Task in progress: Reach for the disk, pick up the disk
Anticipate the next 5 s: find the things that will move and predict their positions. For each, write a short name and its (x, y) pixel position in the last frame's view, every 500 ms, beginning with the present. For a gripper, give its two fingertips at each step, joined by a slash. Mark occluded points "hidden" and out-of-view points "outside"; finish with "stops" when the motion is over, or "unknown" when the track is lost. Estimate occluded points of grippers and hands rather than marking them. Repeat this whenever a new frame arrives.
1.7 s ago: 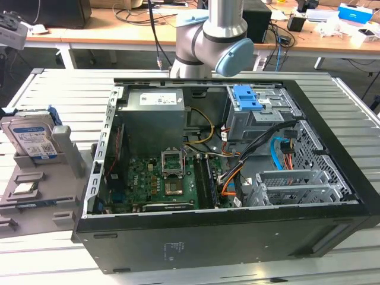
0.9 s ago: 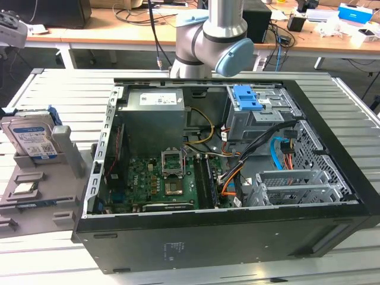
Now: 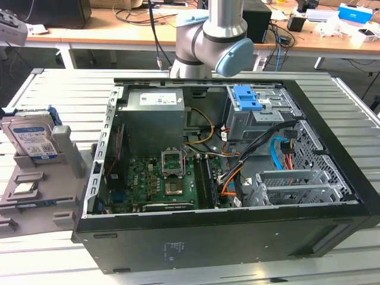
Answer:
black two-finger gripper: (2, 116)/(0, 106) (2, 116)/(0, 106) (2, 116)/(1, 106) (2, 116)/(1, 105) (2, 116)/(1, 105) (1, 117)/(2, 105) (0, 118)/(4, 104) (0, 118)/(6, 102) (0, 118)/(8, 100) (2, 118)/(11, 101) (5, 121)/(15, 104)

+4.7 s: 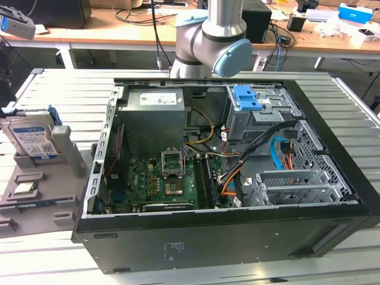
black two-finger gripper: (2, 118)/(12, 101) (6, 123)/(16, 106) (9, 127)/(19, 111) (12, 131)/(22, 115) (15, 134)/(24, 118) (16, 136)/(25, 120) (16, 136)/(25, 121) (18, 135)/(22, 123) stops

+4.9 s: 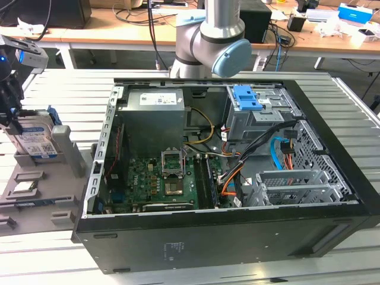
hard disk drive in blue caddy: (32, 135) (32, 134) (31, 133) (30, 131) (29, 128) (28, 125) (27, 123) (26, 120) (24, 117) (23, 115) (23, 114)
black two-finger gripper: (18, 134)/(22, 123) (17, 133)/(21, 122) (16, 132)/(20, 121) (15, 129)/(19, 119) (13, 127)/(18, 116) (11, 124)/(16, 113) (9, 121)/(14, 110) (7, 118)/(12, 107) (6, 115)/(10, 104) (4, 113)/(9, 102) (3, 110)/(8, 100)

